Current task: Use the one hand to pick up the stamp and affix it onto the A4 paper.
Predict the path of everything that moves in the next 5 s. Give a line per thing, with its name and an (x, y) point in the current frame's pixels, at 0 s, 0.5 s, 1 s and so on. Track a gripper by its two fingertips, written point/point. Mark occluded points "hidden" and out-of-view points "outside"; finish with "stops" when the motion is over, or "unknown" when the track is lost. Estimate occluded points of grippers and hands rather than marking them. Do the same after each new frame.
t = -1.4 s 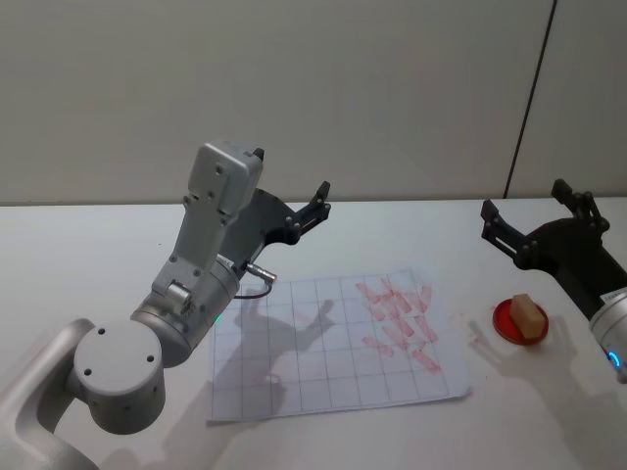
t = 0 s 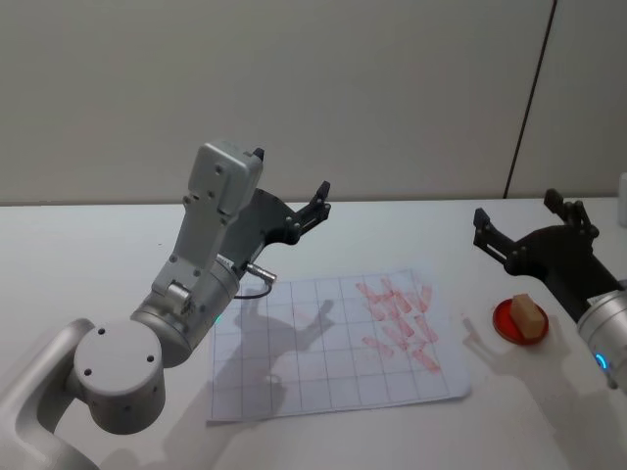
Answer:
wooden stamp: (527, 316) (527, 316) (527, 316) (527, 316) (527, 316) (527, 316) (526, 317) (526, 319) (525, 320) (523, 317) (514, 295)
robot's right gripper: (479, 218)/(544, 199) (486, 253)/(552, 239) (506, 304)/(571, 295) (507, 315)/(571, 305) (505, 303)/(569, 291) (500, 324)/(561, 310) (503, 319)/(544, 309) (515, 314)/(529, 310) (516, 321)/(529, 318) (516, 323)/(530, 320) (507, 287)/(521, 284)

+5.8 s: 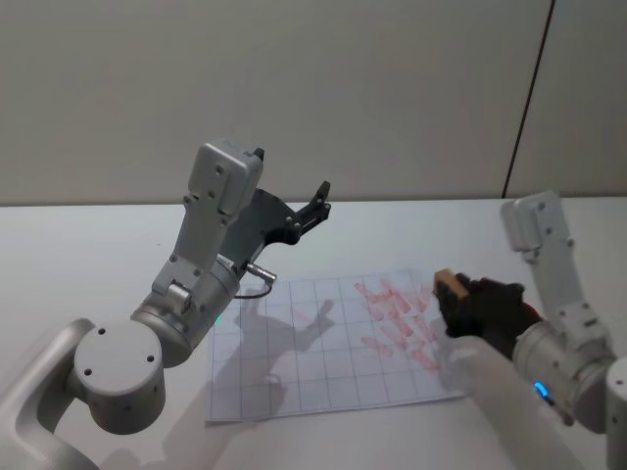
wooden stamp: (450, 292) (409, 331) (400, 347) (403, 352) (410, 337) (419, 313) (442, 264) (491, 277) (501, 299) (506, 306) (509, 310)
gridded A4 paper: (335, 345) (335, 345) (335, 345) (338, 347) (343, 336) (347, 328) stops
robot's right gripper: (441, 290)/(455, 285) (401, 330)/(414, 324) (392, 350)/(404, 343) (398, 362)/(410, 355) (405, 361)/(417, 355) (408, 314)/(421, 308) (430, 261)/(444, 256) (483, 279)/(497, 275) (493, 302)/(507, 298) (497, 310)/(510, 306) (494, 316)/(525, 308)

